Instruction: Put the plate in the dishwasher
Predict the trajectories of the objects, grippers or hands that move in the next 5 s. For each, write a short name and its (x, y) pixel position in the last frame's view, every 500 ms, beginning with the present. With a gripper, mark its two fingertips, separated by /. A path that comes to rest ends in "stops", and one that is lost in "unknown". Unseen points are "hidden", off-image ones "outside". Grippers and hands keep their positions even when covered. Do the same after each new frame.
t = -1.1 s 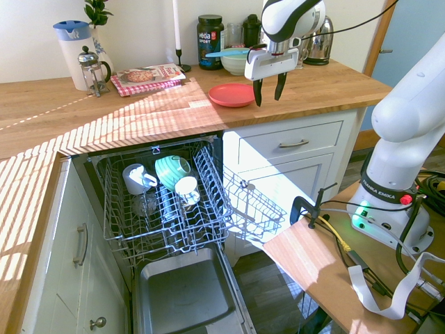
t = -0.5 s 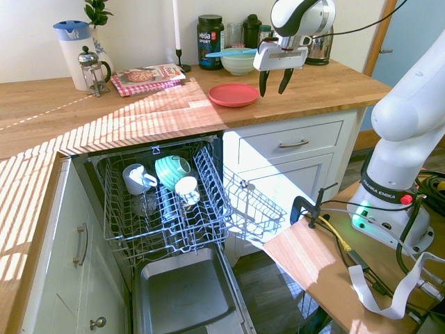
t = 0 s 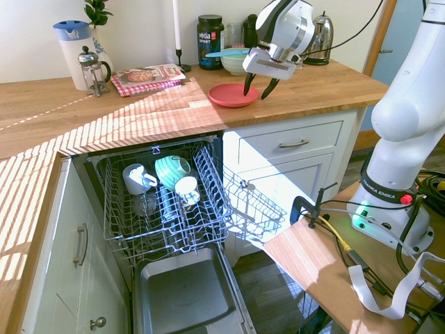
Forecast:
red plate: (234, 95) (232, 95) (231, 95) (229, 96) (227, 98) (230, 98) (231, 80) (177, 57) (130, 124) (133, 158) (140, 184)
robot gripper: (245, 95)/(263, 98) (237, 91)/(255, 94) (236, 92)/(252, 94) (237, 94)/(249, 95) (240, 95)/(246, 95) (245, 94)/(247, 94) (243, 70)/(245, 69) (185, 34)/(187, 32) (124, 97)/(126, 95) (115, 140)/(117, 138) (121, 170)/(122, 168)

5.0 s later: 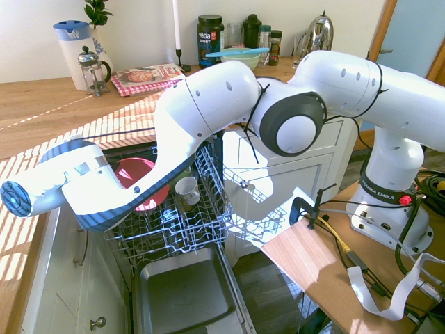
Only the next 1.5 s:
red plate: (140, 184) (150, 201) (152, 208) (147, 213)
robot gripper: (121, 170)/(122, 168) (130, 189)/(132, 187) (130, 196)/(137, 186) (116, 185)/(128, 168)

